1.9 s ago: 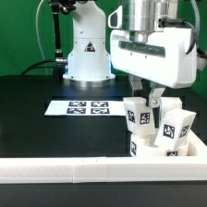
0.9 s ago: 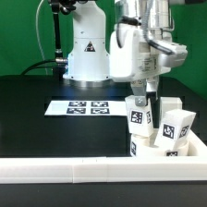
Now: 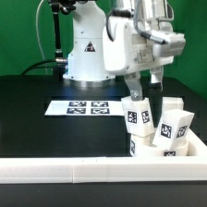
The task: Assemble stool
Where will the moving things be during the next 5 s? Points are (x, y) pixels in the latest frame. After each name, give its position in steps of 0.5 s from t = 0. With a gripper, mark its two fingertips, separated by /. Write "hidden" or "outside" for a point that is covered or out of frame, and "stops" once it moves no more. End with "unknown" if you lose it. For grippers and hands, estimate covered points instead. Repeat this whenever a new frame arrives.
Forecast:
white stool leg: (171, 116) (171, 116) (171, 116) (171, 116) (171, 116) (171, 116) (171, 116) (171, 116) (171, 116) (168, 116) (167, 116)
gripper: (155, 92)/(141, 98) (150, 92)/(151, 98) (144, 88)/(164, 92) (134, 90)/(169, 90) (129, 91)/(169, 89) (129, 94)/(162, 90) (127, 96)/(156, 93) (124, 103)/(152, 99) (126, 106)/(153, 102) (134, 105)/(149, 104) (132, 105)/(150, 105)

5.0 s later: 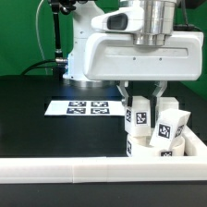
white stool leg: (138, 119) (141, 120) (144, 120) (146, 121) (148, 122) (148, 122) stops
white stool leg: (167, 116) (169, 117) (171, 117) (172, 118) (174, 118) (175, 119) (176, 120) stops
round white stool seat: (156, 147) (158, 147) (159, 147) (160, 148) stops
gripper: (132, 105)/(150, 105) (133, 104)/(152, 106) (136, 104)/(152, 107) (141, 104)/(150, 108) (147, 106)/(145, 108) (150, 106)/(143, 109) (152, 106)/(143, 109) (158, 96)/(143, 101) (152, 97)/(150, 101) (147, 98)/(164, 100) (137, 99)/(170, 99)

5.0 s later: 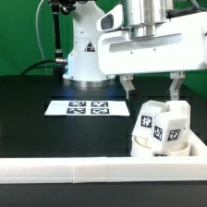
white stool leg: (149, 123) (149, 123) (149, 123) (149, 123) (149, 123) (149, 123) (149, 123) (147, 126) stops
white stool leg: (167, 134) (167, 134) (167, 134) (167, 134) (167, 134) (167, 134) (168, 134) (175, 136) stops
white stool leg: (177, 121) (177, 121) (177, 121) (177, 121) (177, 121) (177, 121) (175, 121) (167, 121) (167, 120) stops
gripper: (137, 99)/(170, 99) (138, 98)/(176, 96) (136, 99)/(172, 96) (131, 101)/(160, 98) (130, 101)/(151, 97) (132, 107)/(153, 102) (136, 109)/(150, 106) (135, 110)/(136, 110) (135, 110)/(135, 110) (126, 107)/(133, 105) (129, 110)/(130, 104)

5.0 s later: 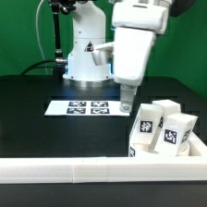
white stool leg: (145, 127) (145, 127) (144, 127) (141, 127) (135, 127) (133, 127) (132, 127) (130, 128) (131, 127) (139, 127) (141, 125)
white stool leg: (175, 136) (175, 136) (175, 136) (174, 134) (166, 135) (161, 136) (161, 136) (161, 136) (164, 136) (173, 136) (175, 136)
white stool leg: (166, 120) (166, 120) (164, 120) (158, 120) (156, 120) (157, 120) (158, 120) (160, 121) (162, 120) (170, 120) (174, 121)
round white stool seat: (159, 151) (159, 151) (158, 151) (154, 150) (149, 151) (147, 151) (147, 151) (149, 151) (152, 151) (160, 151) (163, 151)
gripper: (129, 110)/(130, 104) (144, 111)/(143, 105) (143, 118)/(143, 111) (137, 117)/(139, 113) (128, 115)/(140, 113) (124, 115)/(141, 114) (120, 114)/(141, 115) (123, 114)/(143, 117) (124, 114)/(140, 118) (142, 113)/(147, 118) (149, 113)/(145, 118)

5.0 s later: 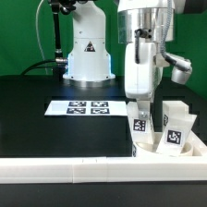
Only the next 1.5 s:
white stool leg: (175, 136) (172, 136) (170, 136) (169, 136)
white stool leg: (174, 121) (178, 122) (180, 122) (180, 122)
gripper: (149, 113)/(145, 118) (152, 113)/(144, 118) (155, 114)/(144, 118) (160, 93)/(142, 98)

